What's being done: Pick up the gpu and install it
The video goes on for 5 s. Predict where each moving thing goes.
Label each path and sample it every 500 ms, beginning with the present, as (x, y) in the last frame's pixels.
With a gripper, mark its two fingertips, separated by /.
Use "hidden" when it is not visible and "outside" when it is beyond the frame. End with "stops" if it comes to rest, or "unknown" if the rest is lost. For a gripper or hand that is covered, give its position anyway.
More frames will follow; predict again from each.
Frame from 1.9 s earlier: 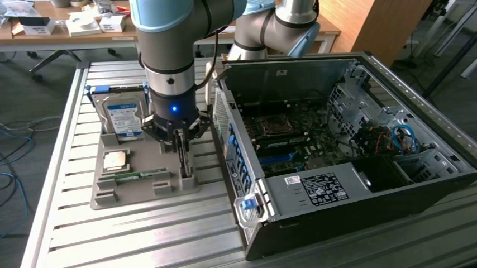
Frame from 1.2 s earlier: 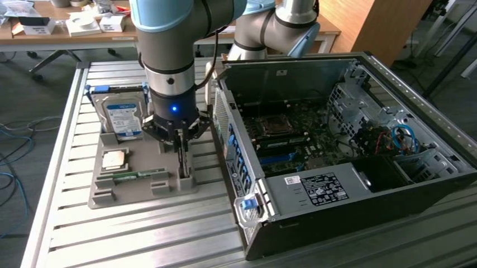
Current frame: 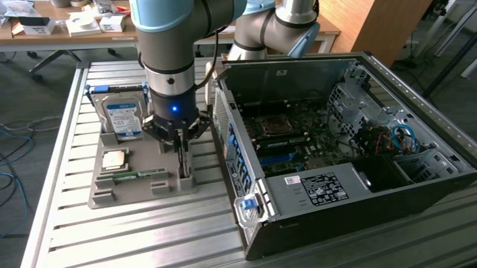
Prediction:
black graphics card: (181, 148) (181, 148) (181, 148) (182, 148) (182, 148) (181, 146) (181, 144) (180, 140) (180, 136) (179, 133) (179, 129)
gripper: (187, 149)/(179, 149) (187, 149)/(179, 149) (187, 149)/(179, 149) (187, 148)/(179, 149) (187, 148)/(179, 149) (187, 147)/(179, 148) (187, 145)/(179, 146) (186, 141)/(178, 142) (186, 137)/(178, 138) (186, 133)/(177, 134) (185, 129)/(177, 130)

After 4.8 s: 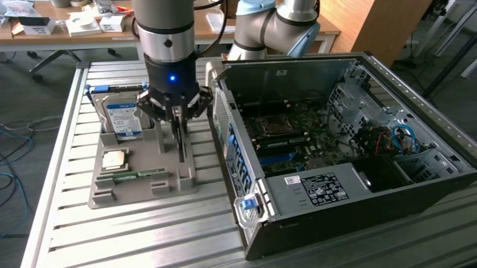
black graphics card: (179, 130) (179, 126) (178, 122) (178, 118) (178, 114) (177, 110) (177, 104) (176, 97) (176, 90) (176, 83) (176, 75)
gripper: (185, 131)/(177, 132) (185, 127)/(177, 128) (184, 121)/(176, 122) (184, 119)/(175, 119) (184, 115)/(175, 116) (183, 111)/(175, 112) (183, 105)/(174, 106) (182, 100)/(173, 100) (182, 94)/(172, 95) (182, 87)/(172, 88) (181, 80)/(171, 80)

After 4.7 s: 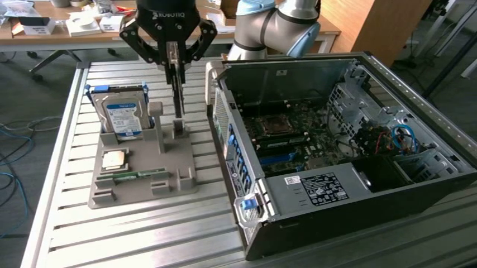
black graphics card: (176, 80) (175, 72) (175, 64) (175, 57) (174, 48) (174, 38) (175, 34) (177, 32) (192, 31) (207, 30) (223, 30)
gripper: (182, 84)/(172, 85) (181, 76)/(171, 77) (181, 69)/(170, 69) (180, 62)/(169, 63) (180, 54)/(169, 55) (179, 46)/(168, 47) (179, 39)/(167, 40) (181, 39)/(169, 39) (193, 38)/(182, 39) (207, 37)/(196, 38) (222, 37)/(211, 37)

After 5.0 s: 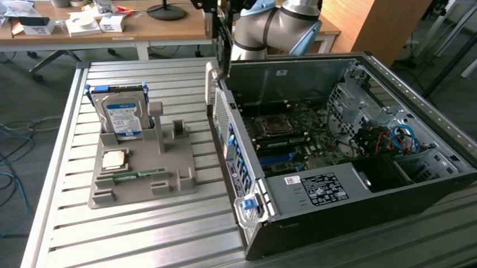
black graphics card: (223, 30) (236, 31) (249, 32) (263, 33) (275, 33) (285, 33) (300, 33) (309, 33) (318, 32) (328, 31) (333, 31)
gripper: (222, 37)/(211, 37) (236, 36)/(225, 36) (249, 35)/(239, 36) (262, 35)/(253, 35) (275, 34)/(266, 34) (288, 33)/(278, 33) (300, 32)/(291, 32) (311, 31)/(302, 32) (323, 31)/(314, 31) (333, 30)/(325, 30) (335, 30)/(327, 30)

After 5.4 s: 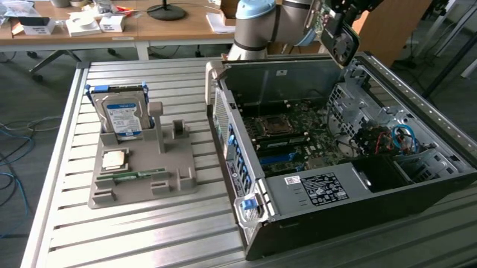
black graphics card: (336, 31) (337, 33) (338, 36) (339, 39) (339, 42) (336, 46) (334, 50) (332, 55) (330, 59) (328, 63) (327, 68)
gripper: (340, 30)/(331, 30) (347, 30)/(339, 30) (348, 30)/(340, 30) (346, 33)/(338, 33) (344, 38)/(337, 38) (342, 43)/(335, 43) (341, 47)/(333, 47) (339, 51)/(331, 52) (337, 56)/(330, 56) (335, 60)/(328, 60) (334, 64)/(326, 64)

